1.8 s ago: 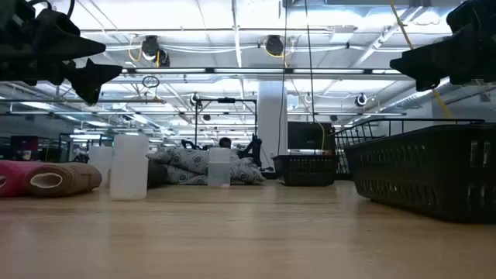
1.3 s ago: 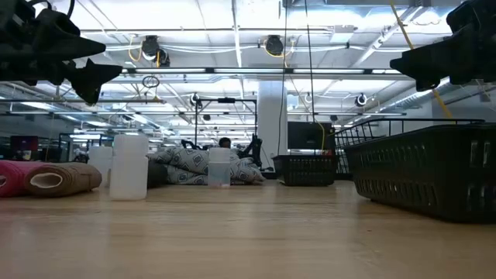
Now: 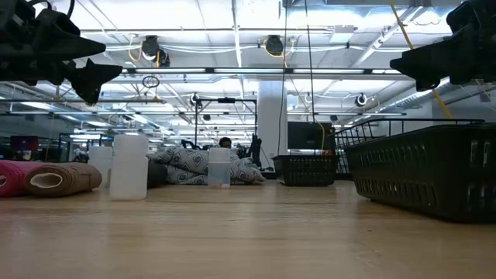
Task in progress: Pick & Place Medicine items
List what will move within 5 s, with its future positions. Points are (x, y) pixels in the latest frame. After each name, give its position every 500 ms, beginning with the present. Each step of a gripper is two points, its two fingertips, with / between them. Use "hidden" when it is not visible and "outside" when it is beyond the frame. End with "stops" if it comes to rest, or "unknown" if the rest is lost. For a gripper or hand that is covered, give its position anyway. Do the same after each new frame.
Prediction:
robot's left gripper: (122, 68)/(103, 47) (122, 68)/(103, 48) (122, 68)/(103, 47) (122, 68)/(103, 47) (122, 68)/(103, 48) (125, 62)/(109, 41) (124, 58)/(109, 29) (110, 65)/(103, 34) (24, 128)/(44, 116) outside/(27, 161) outside/(38, 194)

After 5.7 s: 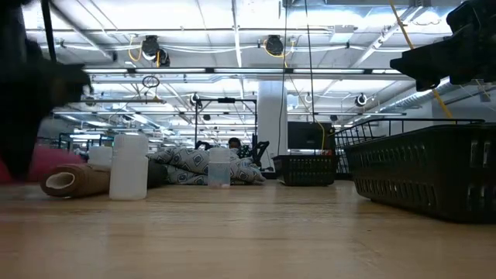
pink bandage roll: (33, 164) (116, 125) (200, 86) (284, 47) (292, 35) (292, 39) (291, 43) (290, 45) (288, 46) (288, 46) (341, 45)
robot's left gripper: (5, 176)/(19, 173) (150, 45)/(157, 34) (259, 27)/(262, 16) (291, 57)/(294, 48) (297, 50)/(299, 40) (295, 60)/(297, 51) (295, 58)/(297, 49) (294, 61)/(297, 54) (294, 62)/(296, 54) (293, 62)/(296, 54) (284, 38)/(286, 29)
robot's right gripper: (403, 76)/(394, 80) (403, 76)/(394, 80) (403, 75)/(394, 80) (403, 76)/(394, 80) (402, 32)/(394, 43) (405, 1)/(397, 16) (357, 20)/(354, 35) (304, 14)/(308, 38) (292, 28)/(295, 50) (292, 29)/(293, 36) (301, 1)/(300, 7)

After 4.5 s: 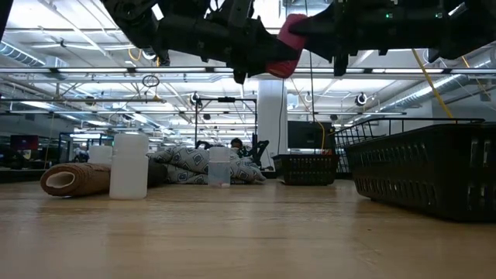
pink bandage roll: (288, 46) (341, 45) (394, 45) (448, 45) (469, 67) (481, 102) (479, 122) (475, 123) (472, 127) stops
robot's left gripper: (293, 62)/(296, 54) (284, 38)/(286, 29) (268, 26)/(269, 17) (264, 41)/(266, 32) (263, 44)/(265, 35) (263, 44)/(265, 35) (263, 45)/(265, 36) stops
robot's right gripper: (292, 29)/(293, 36) (301, 1)/(300, 7) outside (428, 20)/(418, 34) (475, 55)/(462, 65) (491, 89)/(470, 103) (494, 74)/(459, 100) (470, 74)/(435, 105) (472, 57)/(429, 96) outside (459, 12)/(430, 34)

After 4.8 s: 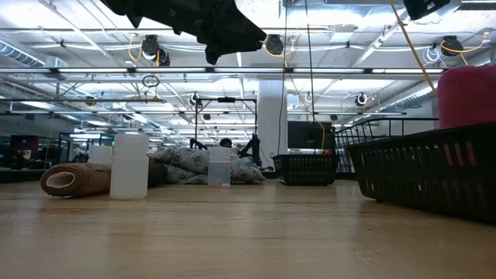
pink bandage roll: (476, 128) (473, 128) (461, 132) (439, 145) (430, 157) (430, 164) stops
brown bandage roll: (80, 180) (80, 180) (80, 180) (80, 180) (80, 180) (80, 180) (80, 180) (80, 180) (80, 180) (82, 180) (90, 179)
robot's left gripper: (263, 46)/(265, 37) (260, 52)/(262, 44) (260, 53)/(262, 44) (260, 53)/(262, 44) (260, 53)/(262, 45) (258, 57)/(260, 48) (252, 61)/(253, 53) (197, 81)/(200, 74) (105, 107)/(111, 96) (62, 160)/(86, 150) (50, 197)/(94, 188)
robot's right gripper: outside outside/(468, 52) (477, 63)/(465, 69) (424, 85)/(423, 86) (372, 92)/(372, 92) (404, 126)/(404, 126) (413, 102)/(413, 102) (385, 51)/(385, 51) (381, 38)/(381, 38) (382, 27)/(382, 27) (382, 32)/(382, 32)

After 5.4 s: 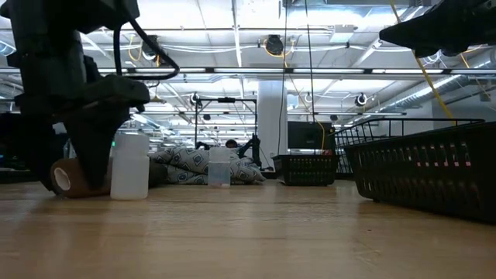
brown bandage roll: (91, 177) (140, 119) (188, 60) (236, 2) (263, 12) (291, 22) (302, 27) (302, 27) (301, 24) (322, 42) (359, 76)
robot's left gripper: (57, 201)/(92, 195) (78, 175)/(89, 172) (153, 80)/(161, 71) (247, 13)/(251, 1) (303, 34)/(306, 21) (307, 49)/(310, 39) (306, 50)/(309, 40) (306, 50)/(309, 40) (306, 52)/(309, 40) (276, 12)/outside (267, 34)/(274, 4)
robot's right gripper: (382, 32)/(382, 32) (382, 32)/(382, 32) (382, 32)/(382, 32) (381, 30)/(381, 30) outside/(356, 17) outside/(328, 22) outside/(304, 8) outside/(302, 13) (307, 1)/(303, 11) outside (386, 41)/(376, 44)

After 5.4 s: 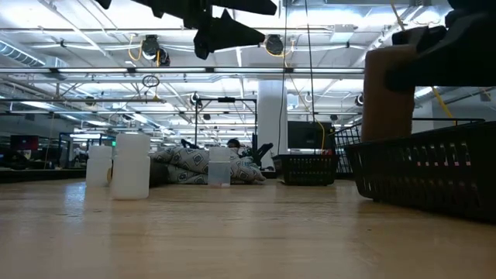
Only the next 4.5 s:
brown bandage roll: (388, 104) (399, 114) (409, 124) (415, 130) hidden hidden hidden hidden hidden hidden
robot's left gripper: (266, 37)/(274, 8) (266, 37)/(274, 8) (266, 36)/(274, 8) (266, 38)/(274, 10) (261, 48)/(269, 21) (201, 85)/(213, 69) (161, 119)/(181, 110) (148, 136)/(171, 130) (142, 169)/(166, 168) (138, 178)/(163, 178)
robot's right gripper: (383, 80)/(374, 80) (382, 100)/(368, 102) (400, 87)/(372, 96) (432, 31)/(391, 59) (426, 28)/(391, 56) (427, 38)/(394, 62) (428, 42)/(395, 65) stops

